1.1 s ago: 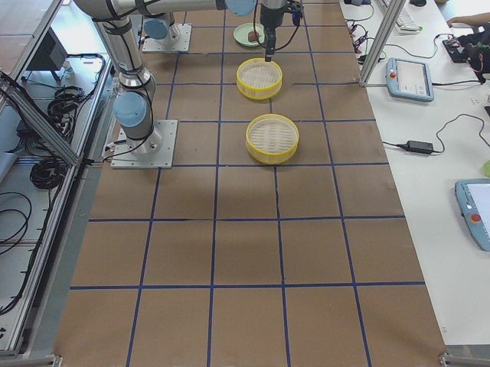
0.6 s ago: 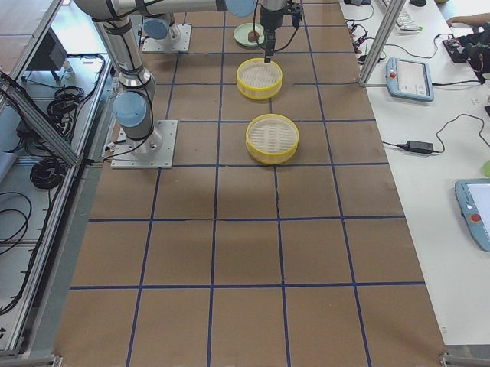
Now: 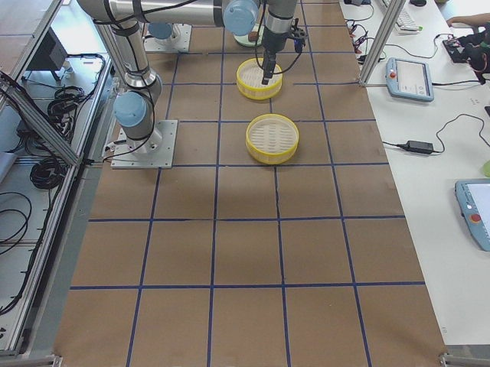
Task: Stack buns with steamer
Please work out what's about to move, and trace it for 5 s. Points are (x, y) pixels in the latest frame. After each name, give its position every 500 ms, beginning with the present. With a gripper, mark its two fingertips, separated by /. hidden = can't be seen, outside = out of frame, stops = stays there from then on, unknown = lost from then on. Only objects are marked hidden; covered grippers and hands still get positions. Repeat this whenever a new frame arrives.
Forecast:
yellow steamer tray: (272, 138) (272, 138) (272, 138) (272, 138) (271, 136) (270, 130) (269, 123) (268, 118) (267, 116) (268, 105) (270, 89)
white bun: hidden (257, 30) (257, 30) (257, 30) (258, 30) (260, 28) (262, 27) (265, 33) (269, 44) hidden hidden
robot's left gripper: outside (264, 10)/(260, 20) (261, 17)/(258, 27) (258, 22)/(257, 29) (257, 26)/(256, 29) (258, 26)/(258, 26) (260, 19)/(260, 20) (268, 33)/(268, 33) (269, 53)/(269, 53) (265, 55)/(267, 61) (272, 31)/(273, 40)
robot's right gripper: (265, 68)/(265, 83) (276, 107)/(279, 125) (278, 138)/(282, 154) (273, 149)/(275, 163) (274, 158)/(274, 159) (276, 157)/(277, 159) (277, 142)/(278, 144) (274, 134)/(275, 135) (273, 133)/(274, 134) (274, 128)/(274, 130) (275, 103)/(275, 105)

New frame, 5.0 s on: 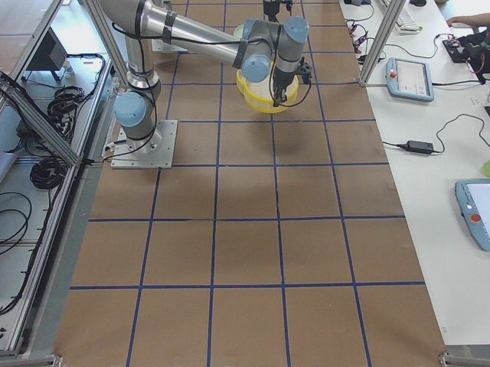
yellow steamer tray: (270, 89) (267, 73) (264, 67) (262, 67) stops
robot's left gripper: (272, 31)/(273, 40) (259, 28)/(258, 36) (253, 34)/(253, 41) (256, 33)/(256, 35) (261, 19)/(261, 20) (265, 8)/(265, 9) (266, 14)/(266, 15) (268, 37)/(269, 38) (267, 47)/(272, 52) (268, 44)/(273, 51) (270, 11)/(270, 20)
robot's right gripper: (275, 103)/(275, 105) (270, 82)/(270, 83) (265, 80)/(266, 81) (264, 80)/(264, 81) (263, 80)/(264, 81) (262, 81)/(262, 82) (261, 79)/(262, 85) (265, 65)/(266, 78) (265, 55)/(264, 70) (264, 49)/(264, 64) (264, 48)/(264, 63)

